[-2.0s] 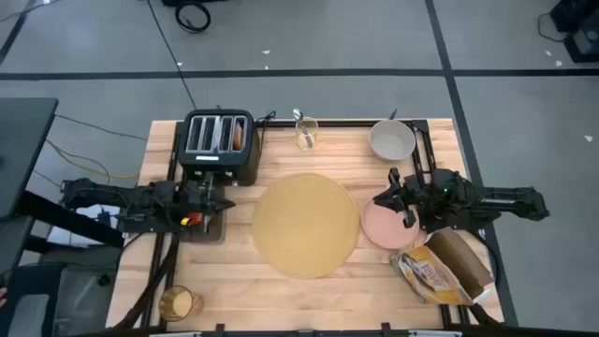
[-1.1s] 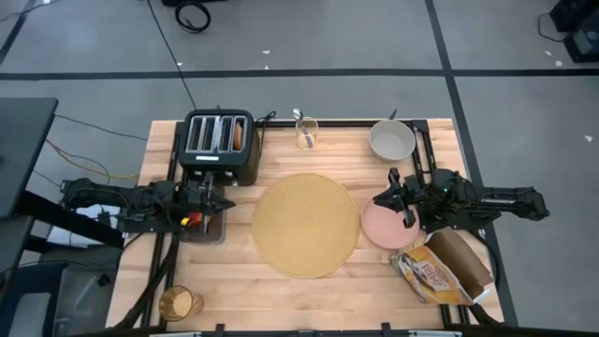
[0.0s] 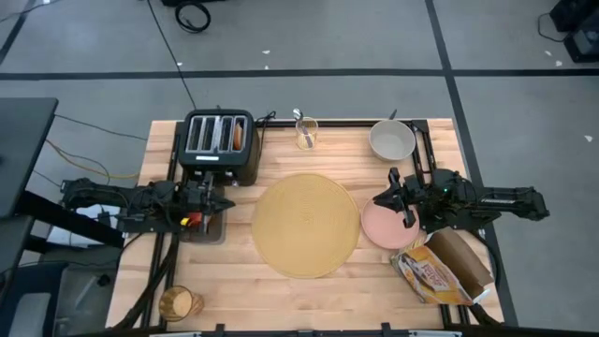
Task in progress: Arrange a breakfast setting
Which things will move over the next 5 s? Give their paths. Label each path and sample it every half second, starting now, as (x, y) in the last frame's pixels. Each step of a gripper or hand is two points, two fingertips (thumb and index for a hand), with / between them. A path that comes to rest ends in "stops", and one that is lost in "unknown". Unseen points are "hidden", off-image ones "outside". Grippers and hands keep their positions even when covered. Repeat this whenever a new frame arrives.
grey bowl: (392, 139) (392, 139) (392, 139) (392, 139) (392, 139) (394, 138) (376, 153) (343, 179) (311, 205) (306, 214) (307, 215)
robot's left gripper: (235, 205)/(235, 205) (227, 194)/(227, 194) (224, 166)/(224, 166) (232, 155)/(232, 156) (231, 158)/(230, 162) (230, 162)/(229, 166) (232, 164)/(232, 169) (233, 170)/(231, 175) (233, 173)/(231, 178) (232, 176)/(230, 181) (233, 179)/(231, 184)
robot's right gripper: (372, 201)/(371, 198) (399, 161)/(397, 158) (384, 139)/(384, 138) (370, 155)/(379, 151) (370, 153)/(379, 149) (377, 151)/(377, 151) (348, 199)/(348, 198) (319, 228)/(318, 228) (320, 233)/(318, 231) (326, 243)/(320, 236) (323, 235)/(317, 224)

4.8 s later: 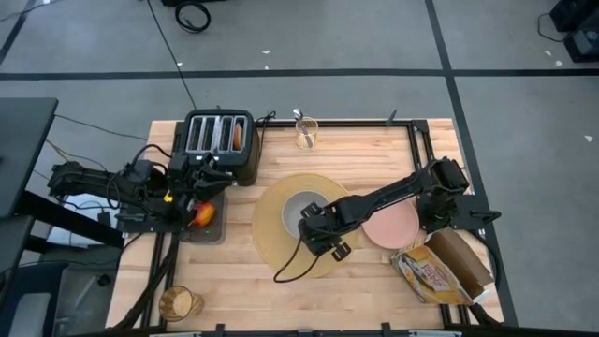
robot's left gripper: (232, 178)/(230, 183) (247, 181)/(244, 190) (286, 192)/(282, 211) (301, 233)/(298, 249) (305, 239)/(303, 255) (303, 246)/(300, 263) (296, 259)/(290, 277) (290, 263)/(286, 280) (299, 243)/(296, 262) (303, 240)/(299, 259) (318, 248)/(316, 265)
robot's right gripper: (321, 243)/(314, 234) (340, 225)/(340, 210) (382, 241)/(384, 229) (436, 262)/(436, 255) (424, 259)/(427, 256) (379, 219)/(382, 214) (362, 231)/(369, 216) (386, 261)/(389, 244) (437, 295)/(436, 277) (476, 315)/(468, 295) (484, 316)/(476, 293)

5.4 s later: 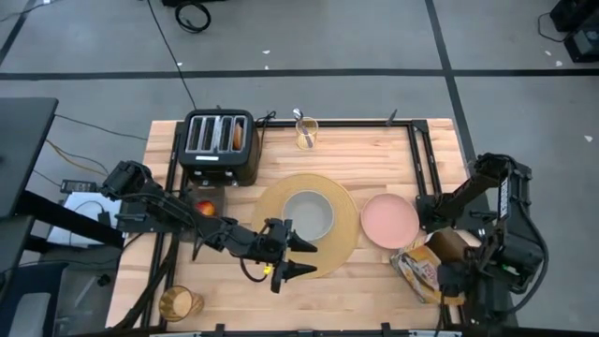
orange cereal box: (441, 268) (439, 268) (436, 268) (417, 256) (385, 238) (363, 202) (343, 162) (337, 147) (336, 141) (336, 137) (337, 134)
robot's left gripper: (318, 251)/(317, 268) (319, 250)/(317, 267) (312, 250)/(308, 269) (297, 241)/(293, 260) (273, 220)/(271, 238) (270, 202)/(270, 218) (272, 167)/(277, 179) (277, 152)/(284, 162) (277, 154)/(285, 163) (278, 154)/(287, 170) (293, 132)/(302, 146)
robot's right gripper: (479, 315)/(478, 294) (449, 299)/(459, 286) (445, 287)/(449, 284) (449, 292)/(449, 292) (400, 258)/(400, 258) (359, 179)/(359, 179) (360, 148)/(360, 148) (362, 136)/(362, 136) (354, 138)/(354, 137) (350, 150)/(351, 141) (342, 146)/(343, 125)

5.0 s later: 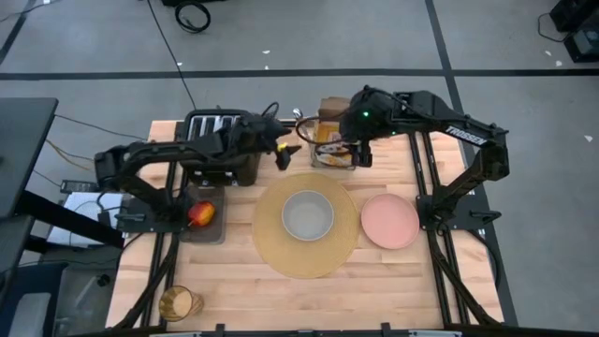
orange cereal box: (337, 134) (342, 134) (346, 135) (346, 139) (346, 142) (345, 141) (344, 139) (347, 140) (348, 131) (321, 98) (287, 77)
human hand: outside outside outside outside outside outside outside outside (10, 62)/(13, 69) (19, 35)/(22, 41) outside
robot's left gripper: (293, 132)/(302, 146) (308, 120)/(313, 135) (321, 124)/(324, 138) (328, 133)/(329, 149) (332, 140)/(333, 156) (331, 138)/(335, 154) (333, 136)/(339, 151) (337, 142)/(342, 154) (336, 139)/(339, 145) (307, 101)/(310, 109) (267, 86)/(268, 95)
robot's right gripper: (342, 146)/(343, 125) (338, 141)/(342, 120) (332, 143)/(335, 122) (338, 139)/(342, 118) (354, 147)/(355, 126) (358, 153)/(357, 133) (354, 154)/(353, 133) (344, 133)/(347, 110) (361, 119)/(367, 97) (375, 138)/(379, 119) (341, 157)/(337, 136)

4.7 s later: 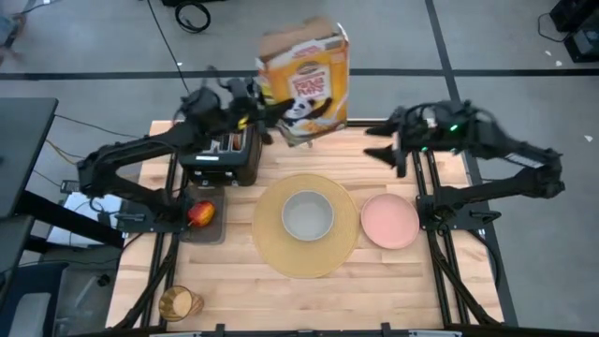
orange cereal box: (304, 82) (275, 74) (270, 71) (270, 71) (274, 71) (279, 70) (291, 61) (305, 63) (323, 105) (341, 148) (356, 183)
robot's left gripper: (291, 93)/(293, 101) (259, 82)/(259, 91) (258, 81)/(258, 90) (258, 80)/(258, 89) (260, 80)/(261, 93) (270, 82)/(270, 90) (269, 79)/(269, 92) (252, 90)/(251, 110) (249, 112)/(248, 129) (248, 120)/(249, 131) (250, 108)/(247, 120)
robot's right gripper: (360, 152)/(361, 134) (335, 142)/(331, 119) (317, 124)/(310, 99) (316, 116)/(311, 95) (316, 113)/(312, 94) (321, 110)/(317, 88) (325, 105)/(321, 88) (344, 95)/(341, 76) (360, 113)/(355, 95) (381, 155)/(373, 140) (393, 188)/(385, 173)

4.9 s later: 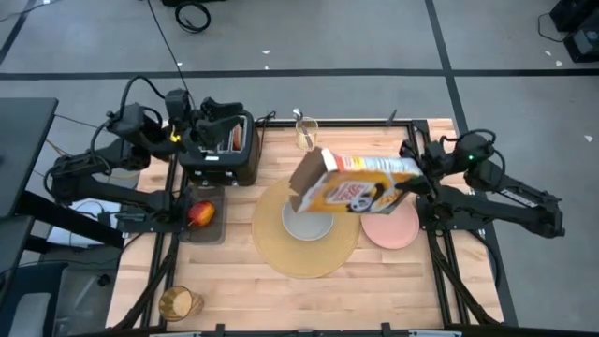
orange cereal box: (356, 182) (357, 187) (358, 193) (360, 193) (362, 194) (363, 195) (363, 194) (357, 195) (350, 197) stops
robot's left gripper: (245, 106)/(241, 118) (273, 125)/(275, 136) (277, 160)/(287, 168) (271, 196)/(279, 212) (270, 200)/(278, 217) (271, 198)/(279, 214) (276, 195)/(285, 211) (281, 191)/(291, 206) stops
robot's right gripper: (393, 184)/(384, 169) (390, 193)/(384, 178) (384, 194)/(379, 178) (378, 193)/(373, 177) (382, 193)/(377, 177) (391, 194)/(386, 178) (394, 196)/(389, 181) (383, 194)/(378, 178) (372, 193)/(367, 178) (373, 197)/(367, 182) (378, 191)/(374, 176)

